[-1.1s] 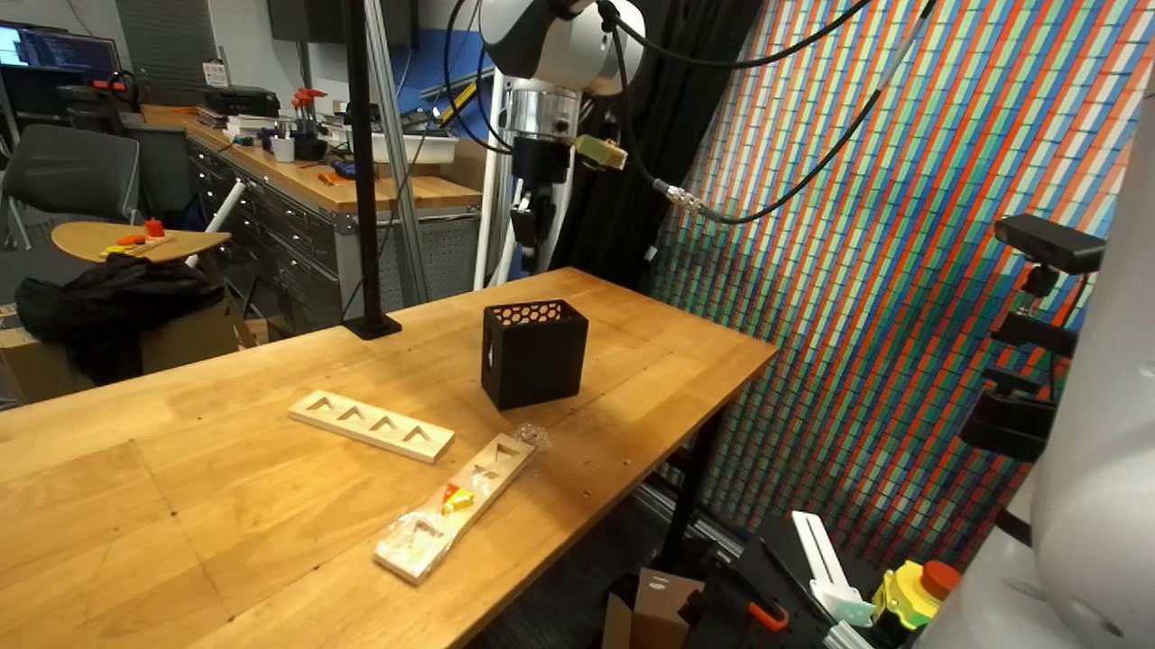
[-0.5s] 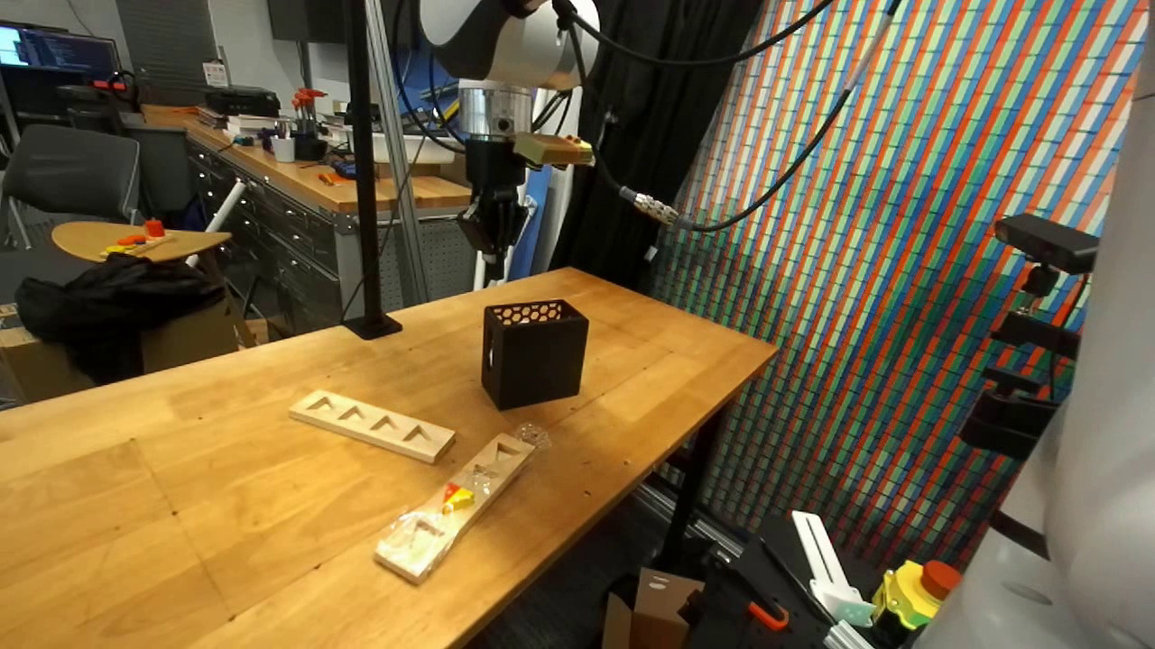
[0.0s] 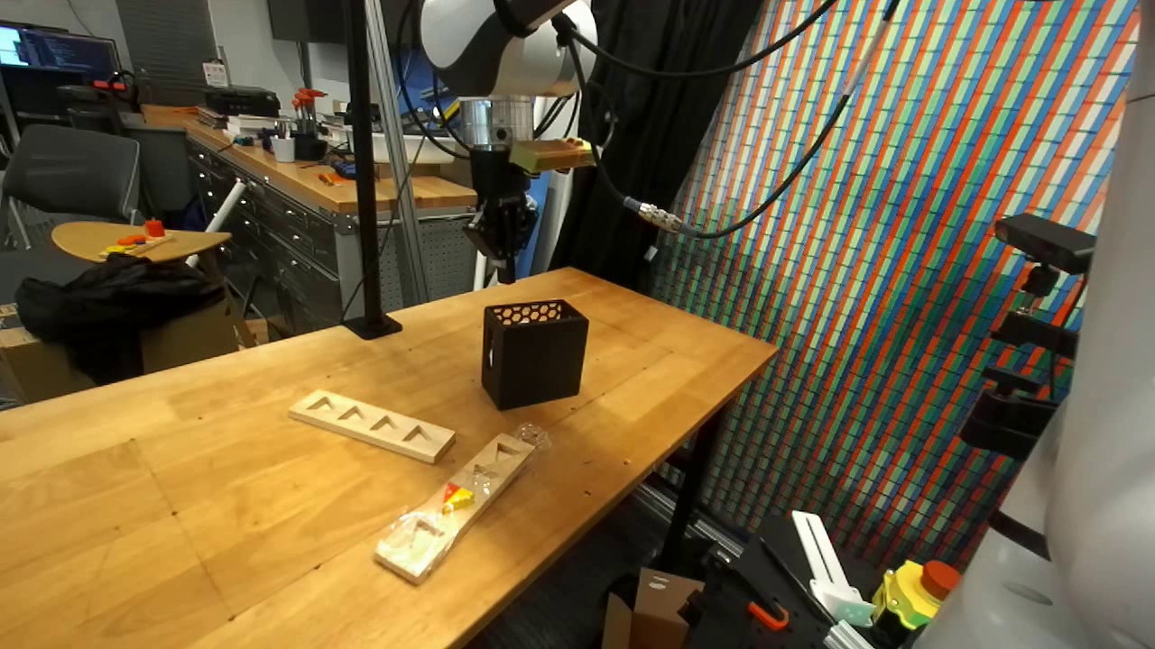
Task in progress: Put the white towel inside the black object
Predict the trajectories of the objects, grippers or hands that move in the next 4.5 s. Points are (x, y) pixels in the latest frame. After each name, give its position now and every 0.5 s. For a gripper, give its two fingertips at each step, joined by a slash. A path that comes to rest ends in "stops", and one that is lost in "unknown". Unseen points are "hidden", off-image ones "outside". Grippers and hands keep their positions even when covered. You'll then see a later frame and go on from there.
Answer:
gripper: (509, 282)/(508, 282) (520, 285)/(519, 286) (528, 303)/(526, 304) (529, 330)/(527, 330) (530, 356)/(528, 357) (533, 362)/(532, 362) (536, 357)/(535, 357) (552, 329)/(551, 330) (562, 287)/(561, 288) (571, 276)/(562, 281)

